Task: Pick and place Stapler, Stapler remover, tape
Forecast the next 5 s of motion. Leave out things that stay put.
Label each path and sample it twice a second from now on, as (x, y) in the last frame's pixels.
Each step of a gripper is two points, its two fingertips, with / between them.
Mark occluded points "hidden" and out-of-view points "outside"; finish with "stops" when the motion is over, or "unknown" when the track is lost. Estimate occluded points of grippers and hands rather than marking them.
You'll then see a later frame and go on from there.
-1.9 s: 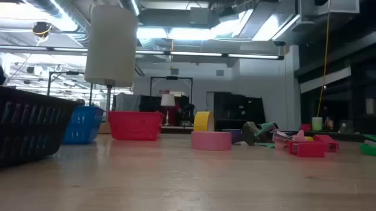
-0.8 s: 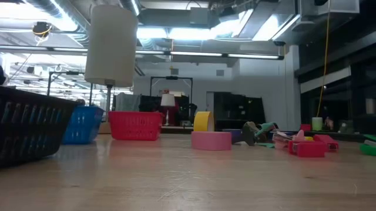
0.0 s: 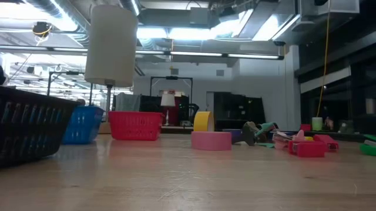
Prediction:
robot's right gripper: outside outside (261, 16)/(260, 18) (273, 68)/(272, 69) (257, 64)/(256, 65) (245, 70)/(244, 70) (234, 82)/(233, 82) (232, 85)/(229, 84) (228, 105)/(227, 103) (230, 124)/(228, 122) (227, 132)/(227, 130)

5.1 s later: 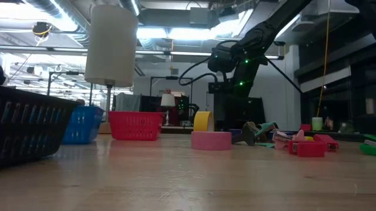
purple tape roll: (232, 134) (232, 134) (232, 134) (232, 134) (219, 128) (218, 130) stops
robot's right gripper: (227, 132)/(228, 130) (237, 119)/(237, 118) (233, 132)/(233, 131) (233, 132)/(233, 132) (212, 115)/(212, 115) (183, 81)/(183, 81) (193, 93)/(193, 93) (198, 99)/(197, 99) (203, 104)/(202, 104) (208, 117)/(206, 116) (211, 122)/(209, 120)

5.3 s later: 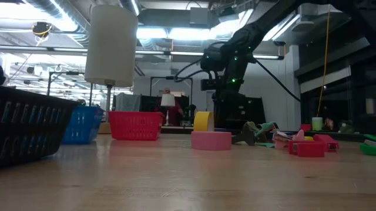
purple tape roll: (220, 132) (220, 132) (220, 132) (220, 132) (205, 118) (186, 100) (165, 81) (147, 87) (143, 100) (144, 104) (144, 108)
robot's right gripper: (218, 125)/(216, 124) (216, 130)/(214, 127) (209, 124)/(208, 121) (215, 135)/(213, 132) (213, 134)/(213, 134) (193, 113)/(193, 112) (159, 77)/(159, 77) (144, 88)/(144, 88) (135, 99)/(135, 98) (139, 100)/(139, 100) (145, 106)/(145, 105)

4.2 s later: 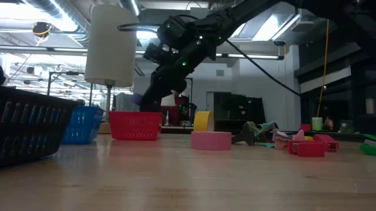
purple tape roll: (144, 101) (144, 105) (144, 110) hidden hidden hidden hidden hidden hidden hidden hidden
robot's right gripper: (141, 101)/(141, 100) (142, 102)/(142, 102) (145, 106)/(145, 104) (146, 106)/(145, 104) (147, 71)/(147, 75) (154, 78)/(154, 83) (201, 96)/(194, 98) (226, 103)/(217, 99) (243, 69)/(234, 73) (233, 59)/(226, 65) (217, 66)/(211, 71)

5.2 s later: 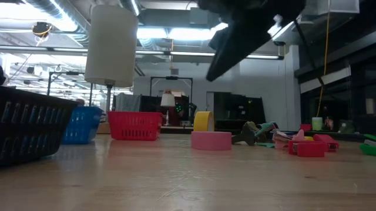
pink tape roll: (211, 141) (212, 140) (212, 140) (211, 134) (204, 118) (190, 95) (178, 76) (173, 68) (164, 66) (151, 63) (144, 75)
robot's right gripper: (213, 75)/(208, 79) (211, 118)/(206, 118) (214, 138)/(210, 136) (213, 137)/(212, 136) (202, 110)/(202, 110) (191, 86)/(191, 87) (176, 63)/(176, 64) (171, 57)/(171, 58) (169, 58)/(169, 59) (152, 52)/(152, 53) (140, 66)/(140, 66)

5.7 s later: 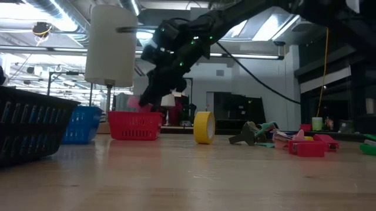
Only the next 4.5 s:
pink tape roll: (140, 105) (146, 114) hidden hidden hidden hidden hidden hidden hidden hidden
yellow tape roll: (204, 128) (204, 128) (204, 128) (204, 128) (204, 128) (204, 128) (204, 128) (204, 128) (204, 127) (189, 134)
robot's right gripper: (140, 102)/(140, 101) (150, 110)/(150, 110) (153, 109)/(152, 109) (157, 91)/(155, 91) (185, 92)/(181, 91) (195, 99)/(193, 99) (196, 90)/(186, 84) (208, 103)/(192, 95) (214, 113)/(196, 107) (204, 129)/(190, 123)

